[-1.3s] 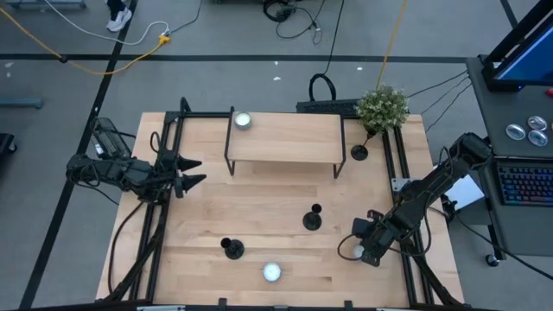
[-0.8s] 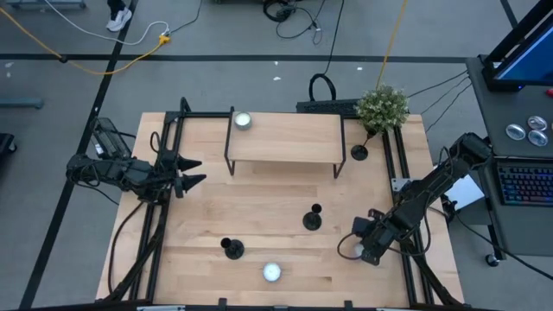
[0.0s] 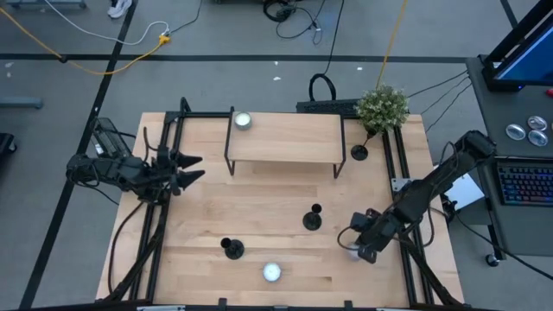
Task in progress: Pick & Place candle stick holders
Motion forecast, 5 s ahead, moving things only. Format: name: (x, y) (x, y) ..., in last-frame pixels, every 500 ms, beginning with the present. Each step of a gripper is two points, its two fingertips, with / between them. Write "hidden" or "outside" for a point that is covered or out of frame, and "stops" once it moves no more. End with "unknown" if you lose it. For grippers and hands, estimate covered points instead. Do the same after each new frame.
purple tin candle: (356, 251) (339, 221) (321, 191) (304, 161) (290, 148) (280, 150) (280, 154) stops
robot's left gripper: (203, 159)/(205, 172) (203, 158)/(204, 170) (202, 153)/(200, 164) (214, 152)/(216, 163) (222, 146)/(228, 159) (240, 144)/(253, 162) (265, 146)/(274, 168) (272, 148)/(279, 169) (273, 144)/(280, 166) (275, 145)/(281, 166) (281, 140)/(286, 163)
robot's right gripper: (356, 244)/(356, 244) (341, 237)/(341, 237) (328, 206)/(328, 206) (309, 151)/(309, 151) (295, 135)/(295, 135) (283, 142)/(283, 142) stops

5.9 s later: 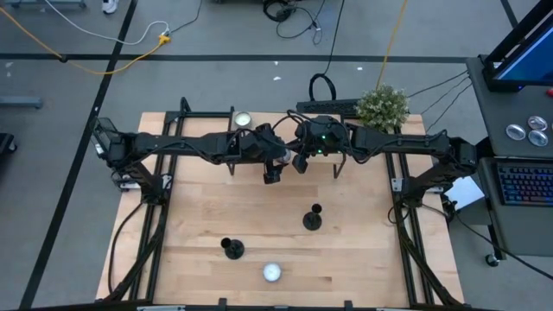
purple tin candle: (282, 155) (282, 154) (282, 153) (281, 153) (281, 152) (280, 152) (279, 151) (279, 151) (278, 150) hidden (257, 151)
robot's left gripper: (284, 143)/(288, 162) (284, 143)/(288, 160) (284, 140)/(288, 157) (284, 138)/(288, 158) (285, 137)/(289, 156) (285, 137)/(289, 156) (284, 139)/(287, 157) (283, 138)/(287, 155) (278, 134)/(284, 150) (265, 129)/(279, 138) (249, 142)/(265, 147)
robot's right gripper: (286, 144)/(286, 144) (286, 144)/(286, 144) (286, 143)/(286, 143) (286, 143)/(286, 143) (286, 143)/(286, 143) (285, 143)/(285, 143) (286, 144)/(286, 144) (286, 144)/(286, 143) (294, 143)/(296, 139) (314, 131)/(316, 126) (317, 130)/(318, 125)

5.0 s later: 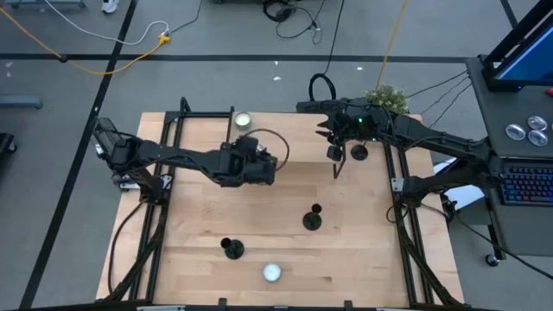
purple tin candle: (257, 151) hidden hidden hidden (246, 150) (243, 152) (242, 153) (243, 154) hidden hidden hidden
robot's left gripper: (249, 142)/(265, 147) (240, 143)/(257, 146) (236, 146)/(254, 149) (234, 142)/(253, 146) (230, 131)/(250, 135) (240, 141)/(258, 146) (242, 171)/(254, 175) (246, 166)/(250, 167) (246, 156)/(246, 156) (246, 152)/(246, 152) (248, 140)/(248, 140)

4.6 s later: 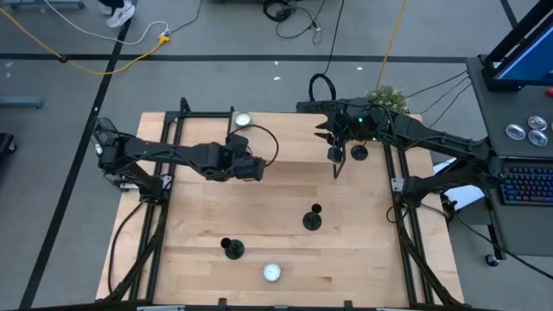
robot's left gripper: (245, 151)/(245, 151) (247, 142)/(248, 143) (246, 179)/(246, 179) (241, 191)/(241, 191) (223, 196)/(223, 196) (211, 197)/(211, 197) (209, 200)/(209, 201) (208, 204)/(209, 205) (209, 213)/(209, 213) (226, 239)/(226, 239) (255, 264)/(255, 264)
robot's right gripper: (315, 132)/(317, 127) (316, 134)/(318, 129) (318, 138)/(319, 133) (313, 164)/(311, 158) (303, 188)/(301, 182) (297, 232)/(295, 226) (301, 268)/(301, 263) (297, 279)/(299, 275) (292, 272)/(292, 266) (305, 243)/(306, 236) (332, 212)/(333, 205)

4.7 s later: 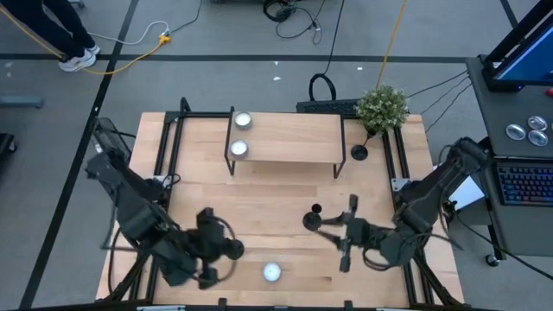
robot's left gripper: (237, 249)/(237, 249) (266, 267)/(266, 268) (272, 258)/(273, 259) (272, 255)/(276, 264) (274, 254)/(278, 268) (273, 256)/(277, 270) (273, 255)/(277, 269) (270, 257)/(272, 271) (269, 256)/(272, 270) (272, 250)/(275, 264) (267, 252)/(270, 266)
robot's right gripper: (314, 229)/(315, 222) (341, 209)/(341, 203) (354, 200)/(354, 193) (356, 199)/(356, 192) (357, 198)/(357, 191) stops

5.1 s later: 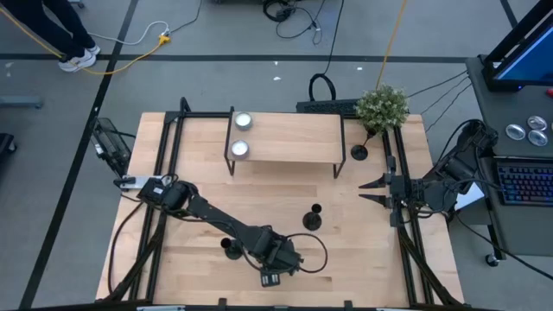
robot's left gripper: (267, 252)/(269, 266) (270, 254)/(272, 268) (273, 260)/(273, 265) (275, 260)/(275, 260) (280, 246)/(280, 246) (280, 178)/(280, 178) (255, 129)/(255, 129) (254, 127)/(254, 127) (252, 131)/(252, 131) (253, 129)/(254, 132) (254, 125)/(259, 132)

